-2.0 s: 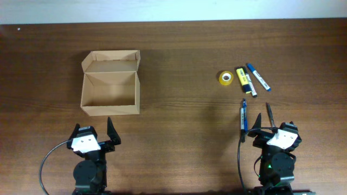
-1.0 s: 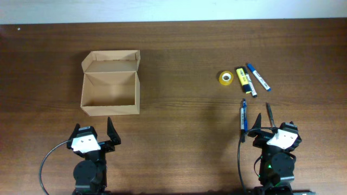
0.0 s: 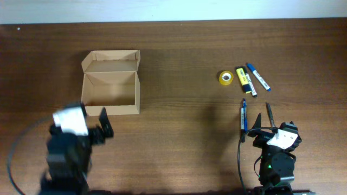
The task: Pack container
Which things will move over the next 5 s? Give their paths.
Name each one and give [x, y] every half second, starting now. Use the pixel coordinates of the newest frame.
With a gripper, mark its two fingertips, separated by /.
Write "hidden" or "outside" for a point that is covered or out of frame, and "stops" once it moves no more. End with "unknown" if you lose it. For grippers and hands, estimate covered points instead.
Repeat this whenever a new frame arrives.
open cardboard box: [111, 84] [111, 84] [111, 84] [111, 84] [114, 79] [146, 66] [155, 75] [164, 84] stops
robot's left gripper: [71, 116]/[104, 111] [98, 73]/[127, 70] [123, 77]/[141, 73] [136, 86]/[144, 85] [142, 76]/[142, 76] [177, 66]/[177, 66] [190, 86]/[190, 86] [180, 87]/[200, 86] [173, 62]/[203, 61] [63, 32]/[105, 22] [0, 89]/[35, 70]
robot's right gripper: [260, 115]/[289, 123] [261, 115]/[289, 123] [261, 115]/[289, 123] [261, 115]/[289, 123] [261, 115]/[289, 123] [261, 115]/[289, 123] [261, 115]/[289, 123] [261, 115]/[289, 123] [261, 115]/[289, 123] [261, 115]/[289, 123] [249, 116]/[277, 118]

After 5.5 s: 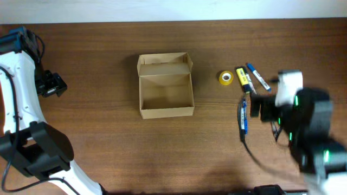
yellow tape roll: [226, 78] [226, 78] [226, 78] [226, 78] [224, 78] [222, 76] [216, 48] hidden hidden [166, 104] [166, 104]
robot's right gripper: [251, 93]/[284, 89] [226, 56]/[252, 56] [203, 66]/[224, 67] [208, 71]/[228, 71] [212, 78]/[223, 78] [218, 76]/[219, 76] [208, 47]/[208, 47] [154, 86]/[154, 86] [163, 103]/[163, 103] [159, 97]/[163, 91] [183, 44]/[195, 38]

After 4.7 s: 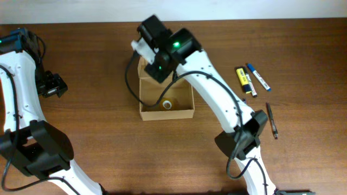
yellow highlighter: [243, 80] [243, 80] [243, 80] [242, 80] [228, 69] [196, 42] [175, 79] [162, 105] [163, 110] stops
robot's right gripper: [155, 73]/[161, 66] [220, 37]/[232, 35] [237, 71]/[248, 70] [234, 81]/[245, 81] [237, 81]/[238, 81] [191, 48]/[192, 47] [162, 93]/[162, 92] [164, 109]/[164, 107] [156, 85]/[159, 76] [213, 31]/[220, 28] [250, 71]/[256, 71]

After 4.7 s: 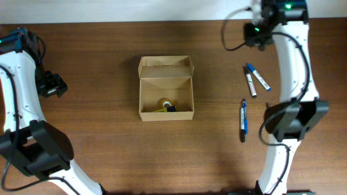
white marker with black cap: [250, 82] [250, 82] [250, 82] [208, 76] [165, 75] [166, 98] [171, 105] [174, 99] stops
robot's right gripper: [248, 43]/[254, 42] [245, 78]/[254, 78] [249, 83]/[250, 83] [227, 64]/[227, 64] [156, 79]/[156, 79] [168, 102]/[168, 102] [169, 110]/[170, 100] [167, 52]/[176, 42] [249, 48]/[262, 47] [259, 77]/[270, 77] [256, 82]/[265, 82]

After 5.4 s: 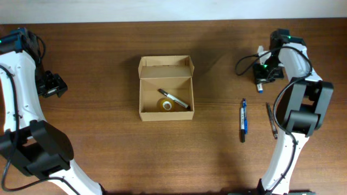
white marker with blue cap: [258, 77] [203, 80] [161, 86] [170, 103] stops
robot's right gripper: [257, 82]/[258, 82] [202, 49]/[203, 48] [166, 87]/[166, 86] [174, 108]/[175, 101] [169, 79]/[175, 67] [252, 45]/[269, 39] [242, 103]/[254, 104] [235, 118]/[246, 119] [234, 119]/[244, 120] [233, 121]/[243, 122] [239, 122]/[239, 122]

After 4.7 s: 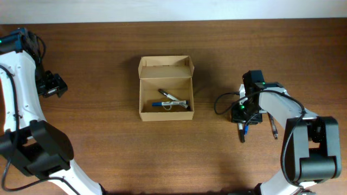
grey and black permanent marker: [241, 125] [237, 120] hidden hidden [168, 104] [169, 110] stops
robot's right gripper: [233, 121]/[242, 122] [239, 122]/[239, 122] [208, 66]/[208, 66] [163, 86]/[163, 86] [164, 107]/[164, 101] [162, 91]/[169, 77] [225, 48]/[243, 40] [247, 106]/[260, 108] [244, 118]/[253, 121] [248, 122]/[255, 125] [248, 118]/[248, 118]

